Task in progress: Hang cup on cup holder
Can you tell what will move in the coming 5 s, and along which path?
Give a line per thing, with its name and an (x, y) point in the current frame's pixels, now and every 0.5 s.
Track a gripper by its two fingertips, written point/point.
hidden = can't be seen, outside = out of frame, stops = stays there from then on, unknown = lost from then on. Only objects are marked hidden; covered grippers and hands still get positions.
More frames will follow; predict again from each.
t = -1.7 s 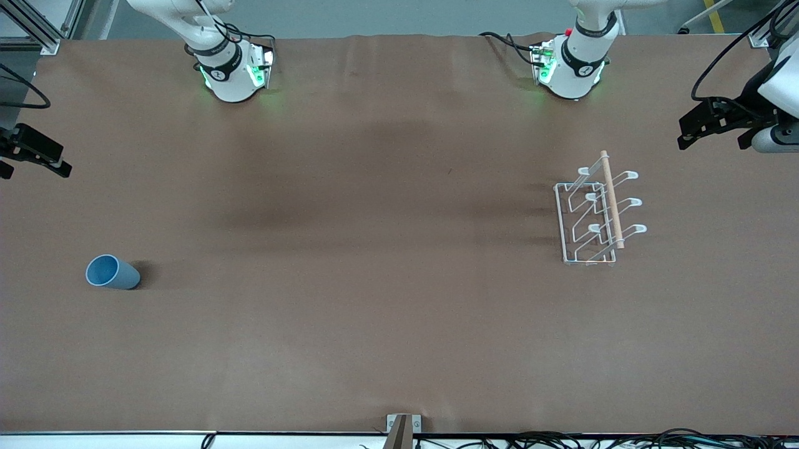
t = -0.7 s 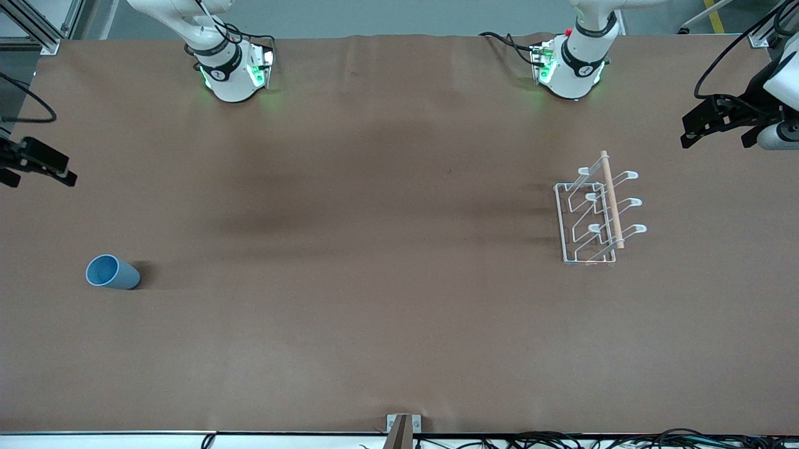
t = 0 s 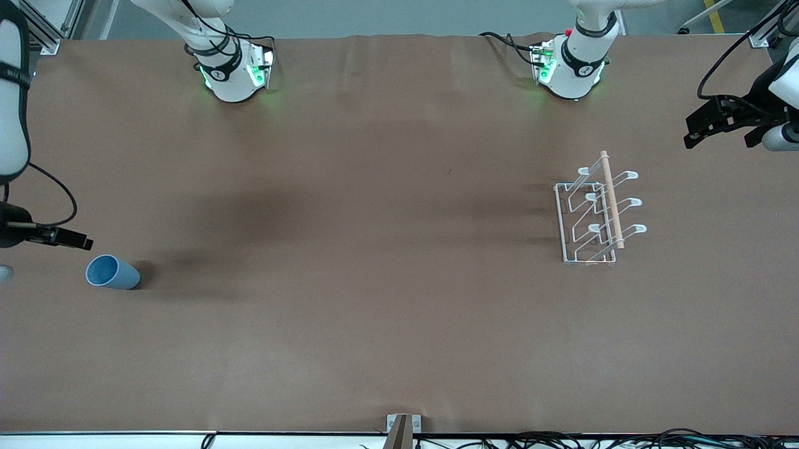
blue cup: (112, 272) (112, 272) (112, 272) (119, 269) (131, 265) (167, 229) (244, 191) (304, 167) (355, 146) (366, 142) (364, 144)
robot's left gripper: (689, 144)/(744, 143) (689, 144)/(744, 143) (688, 144)/(744, 143) (688, 144)/(744, 143) (688, 144)/(744, 142) (688, 142)/(743, 141) (686, 139)/(741, 137) (662, 136)/(716, 138) (552, 110)/(603, 128) (461, 86)/(509, 117) (393, 89)/(433, 126)
robot's right gripper: (48, 238)/(87, 244) (60, 250)/(93, 259) (74, 259)/(105, 267) (94, 263)/(108, 264) (113, 266)/(115, 266) (153, 227)/(154, 226) (237, 197)/(238, 195) (326, 158)/(326, 156) (358, 151)/(358, 149) stops

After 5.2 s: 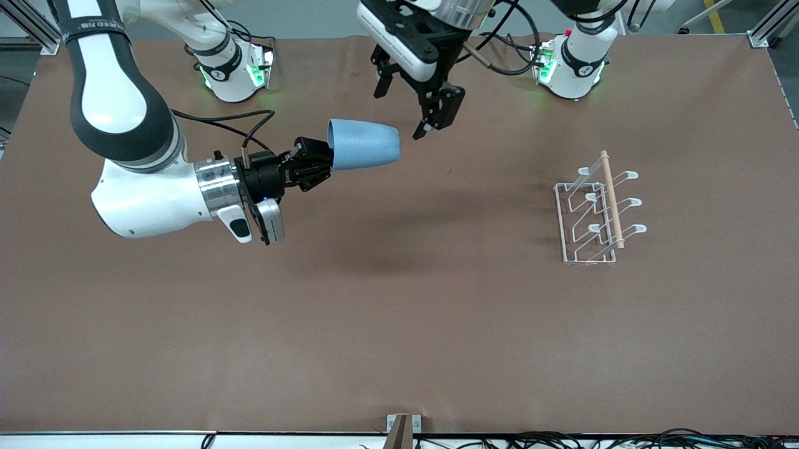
blue cup: (363, 145) (363, 145) (362, 145) (360, 146) (359, 147) (378, 155) (452, 179) (529, 200) (576, 206) (623, 211) (613, 221)
robot's left gripper: (379, 98)/(415, 137) (371, 104)/(399, 143) (371, 118)/(393, 157) (368, 129)/(386, 165) (367, 138)/(381, 167) (380, 142)/(394, 170) (455, 166)/(469, 194) (556, 177)/(572, 204) (622, 185)/(636, 213) (634, 198)/(643, 228) (623, 205)/(629, 234)
robot's right gripper: (355, 154)/(355, 152) (354, 154)/(354, 152) (354, 154)/(354, 152) (354, 155)/(354, 152) (353, 158)/(354, 150) (342, 170)/(346, 143) (314, 191)/(327, 165) (210, 204)/(238, 181) (89, 219)/(130, 208) (77, 188)/(126, 181) (69, 181)/(119, 176)

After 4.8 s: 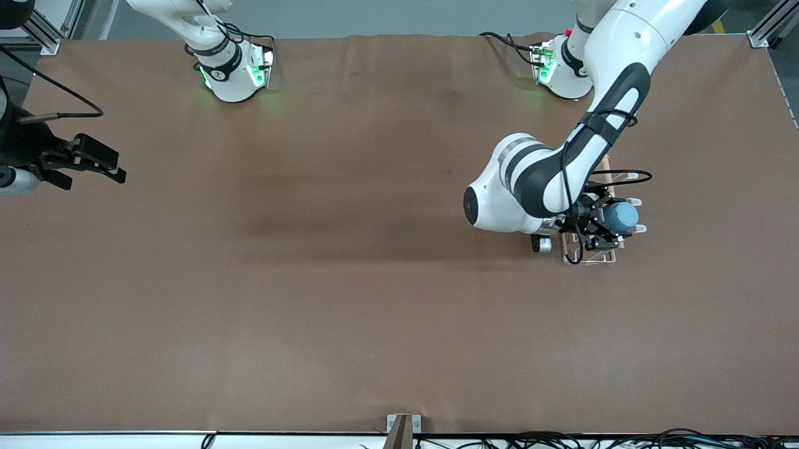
blue cup: (618, 218) (602, 226) (586, 233) (581, 236) stops
robot's left gripper: (624, 204)/(630, 233) (621, 206)/(626, 235) (611, 207)/(621, 242) (588, 208)/(607, 238) (561, 215)/(598, 229) (570, 210)/(620, 214) (595, 193)/(652, 189) (628, 174)/(685, 165) (685, 146)/(740, 137) (676, 134)/(728, 129) (668, 138)/(721, 138)
robot's right gripper: (72, 184)/(122, 178) (63, 184)/(114, 181) (53, 178)/(104, 177) (41, 175)/(91, 177) (45, 173)/(95, 177) stops

